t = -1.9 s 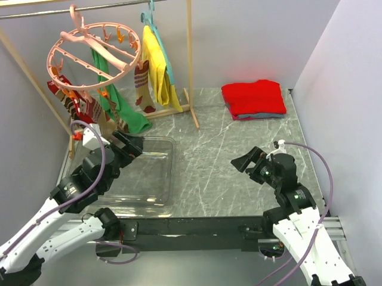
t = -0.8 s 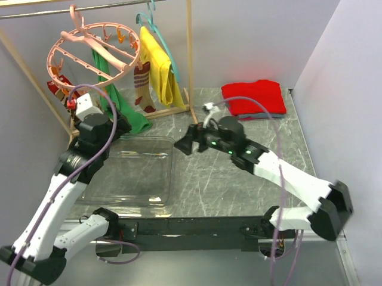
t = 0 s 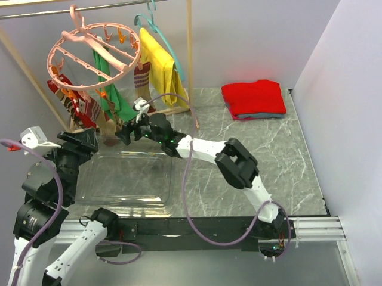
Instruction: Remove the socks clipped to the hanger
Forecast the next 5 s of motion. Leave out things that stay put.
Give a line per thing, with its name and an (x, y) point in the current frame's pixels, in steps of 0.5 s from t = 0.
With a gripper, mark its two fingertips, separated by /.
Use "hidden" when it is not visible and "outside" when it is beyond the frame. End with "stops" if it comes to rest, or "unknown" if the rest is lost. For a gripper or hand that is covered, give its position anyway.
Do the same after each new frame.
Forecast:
brown striped sock: (117, 117) (116, 117) (119, 120) (122, 124) (119, 129) (119, 129) (121, 127) (121, 126) (121, 127) (121, 130) (123, 139)
red sock: (74, 104) (74, 104) (76, 105) (79, 106) (79, 106) (78, 106) (76, 106) (76, 106) (74, 105) (69, 106) (66, 106)
robot's left gripper: (79, 135)/(92, 127) (78, 137)/(91, 128) (80, 126)/(96, 115) (94, 106)/(110, 95) (99, 115)/(118, 103) (100, 104)/(119, 92) (96, 102)/(112, 90) (97, 95)/(113, 85) (100, 94)/(112, 88) (101, 90)/(105, 88) (98, 90)/(101, 88)
robot's right gripper: (115, 133)/(128, 122) (109, 120)/(114, 117) (110, 124)/(110, 124) (115, 130)/(115, 130) (116, 137)/(116, 137) (119, 136)/(119, 136) (121, 133)/(121, 133) (121, 133)/(121, 133) (120, 134)/(120, 134) (120, 135)/(120, 135) (124, 144)/(124, 144)

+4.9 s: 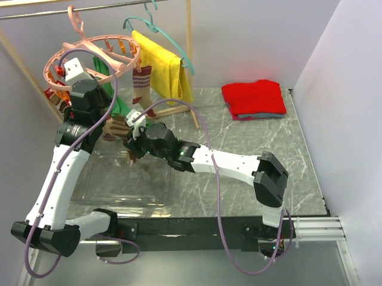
brown striped sock: (122, 136) (130, 158) (138, 180) (149, 182) (153, 181) stops
tan sock with purple stripes: (143, 91) (143, 91) (143, 91) (144, 92) (144, 96) (143, 102) (144, 103) (144, 104) (140, 103) (141, 111) (138, 123)
tan sock with purple stripes: (98, 120) (98, 120) (98, 120) (99, 121) (99, 121) (98, 121) (98, 121) (98, 121) (101, 122) (94, 122) (79, 120)
red sock: (66, 106) (67, 106) (67, 107) (68, 107) (68, 107) (68, 108) (68, 108) (68, 108) (70, 103) (69, 96) (73, 84)
robot's left gripper: (98, 91)/(102, 89) (98, 90)/(102, 88) (102, 91)/(105, 90) (103, 91)/(107, 89) (98, 93)/(102, 91) (95, 98)/(99, 96) (95, 99)/(98, 97) (97, 99)/(100, 97) (94, 108)/(114, 98) (101, 112)/(121, 106) (114, 107)/(132, 101)
robot's right gripper: (124, 143)/(124, 143) (129, 161)/(129, 161) (135, 176)/(135, 176) (147, 192)/(159, 180) (143, 158)/(158, 146) (140, 119)/(158, 109) (139, 117)/(154, 109) (143, 115)/(146, 113) (142, 112)/(142, 112) (145, 125)/(145, 125) (144, 138)/(144, 138)

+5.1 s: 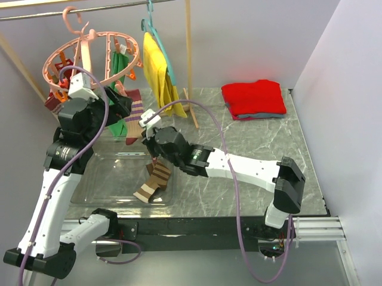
tan sock with purple stripes: (138, 125) (136, 128) (134, 128) (131, 129) (127, 133) (125, 136) (122, 137) (117, 136) (120, 137) stops
robot's left gripper: (112, 106)/(130, 99) (102, 101)/(121, 92) (104, 93)/(121, 83) (100, 111)/(120, 103) (101, 143)/(119, 137) (112, 152)/(128, 145) (111, 152)/(113, 150) (108, 151)/(108, 150) (113, 151)/(113, 151) (115, 151)/(115, 151) (118, 152)/(118, 152)
robot's right gripper: (145, 139)/(145, 139) (144, 145)/(144, 145) (144, 143)/(144, 143) (137, 148)/(137, 148) (130, 151)/(130, 151) (127, 156)/(127, 156) (126, 160)/(126, 160) (124, 152)/(132, 139) (113, 106)/(124, 92) (109, 100)/(119, 87) (106, 97)/(115, 87)

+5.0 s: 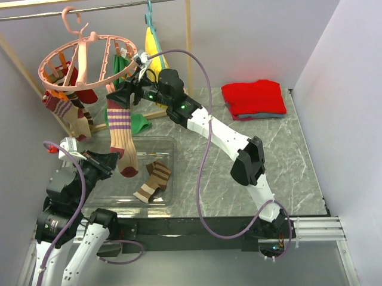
tan sock with purple stripes: (122, 136) (121, 136) (125, 174) (139, 172) (143, 172) stops
tan sock with purple stripes: (70, 116) (69, 116) (70, 116) (74, 114) (71, 114) (80, 115) (85, 121) (90, 121) (90, 113) (85, 110) (85, 111)
red sock: (78, 83) (78, 82) (83, 86) (83, 82) (84, 80) (71, 88) (73, 95) (67, 96) (67, 91) (74, 87) (76, 91)
robot's left gripper: (118, 152)/(118, 152) (118, 152)/(118, 152) (119, 154)/(120, 153) (124, 164)/(131, 159) (109, 158)/(123, 150) (90, 151)/(106, 141) (106, 129)/(122, 118) (97, 150)/(112, 136) (76, 140)/(92, 127) (85, 124)/(102, 118) (94, 113)/(99, 112)
robot's right gripper: (106, 97)/(115, 87) (103, 92)/(108, 85) (106, 88)/(106, 88) (106, 90)/(106, 89) (106, 93)/(110, 89) (119, 112)/(133, 103) (156, 157)/(169, 145) (165, 167)/(173, 153) (167, 168)/(175, 153) stops

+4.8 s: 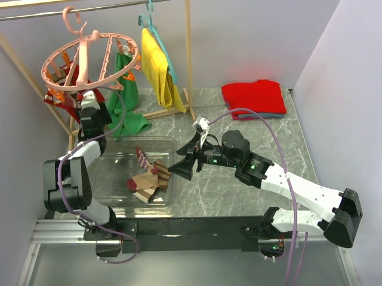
tan sock with purple stripes: (81, 110) (95, 111) (110, 120) (121, 128) (122, 131) (118, 130) (118, 129) (121, 131) (129, 134) (135, 130) (139, 126)
red sock: (76, 91) (76, 91) (71, 103) (78, 109) (71, 111) (70, 108) (76, 106) (78, 107) (80, 111) (88, 114) (95, 116)
robot's left gripper: (90, 116)/(103, 112) (104, 116)/(104, 116) (125, 120)/(125, 120) (135, 131)/(135, 131) (133, 134)/(133, 134) (134, 136)/(134, 136) (123, 138)/(134, 134) (71, 142)/(83, 132) (81, 124)/(97, 113) (97, 110)/(114, 100) (92, 100)/(106, 90)
robot's right gripper: (168, 168)/(176, 152) (167, 168)/(176, 153) (164, 170)/(173, 155) (154, 163)/(166, 149) (137, 157)/(149, 144) (133, 154)/(144, 139) (134, 149)/(134, 149) (134, 154)/(134, 154) (140, 159)/(140, 159) (150, 148)/(150, 148) (152, 149)/(152, 149)

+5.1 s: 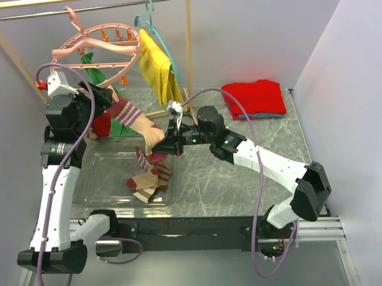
tan sock with purple stripes: (140, 126) (141, 127) (141, 126) (145, 131) (169, 167) (153, 172) (151, 177) stops
red sock: (95, 116) (96, 116) (97, 116) (98, 116) (98, 116) (104, 114) (105, 112) (105, 111) (105, 111) (105, 113) (110, 119)
pink round clip hanger: (95, 56) (97, 56) (97, 56) (97, 55) (100, 55) (110, 55) (114, 55) (115, 55) (114, 56) stops
robot's left gripper: (96, 100)/(110, 90) (102, 97)/(116, 89) (106, 93)/(115, 87) (113, 88)/(115, 87) (113, 87)/(114, 87) (117, 78)/(118, 78) (120, 76)/(121, 75) (120, 76)/(121, 75) (121, 78)/(121, 77) (120, 80)/(121, 80) (116, 84)/(123, 79)
robot's right gripper: (153, 149)/(153, 149) (154, 149)/(154, 149) (154, 150)/(154, 150) (157, 153)/(157, 153) (158, 159)/(158, 159) (144, 167)/(146, 161) (143, 164)/(153, 151) (120, 140)/(131, 125) (110, 135)/(120, 121) (104, 121)/(106, 120) (110, 130)/(110, 130)

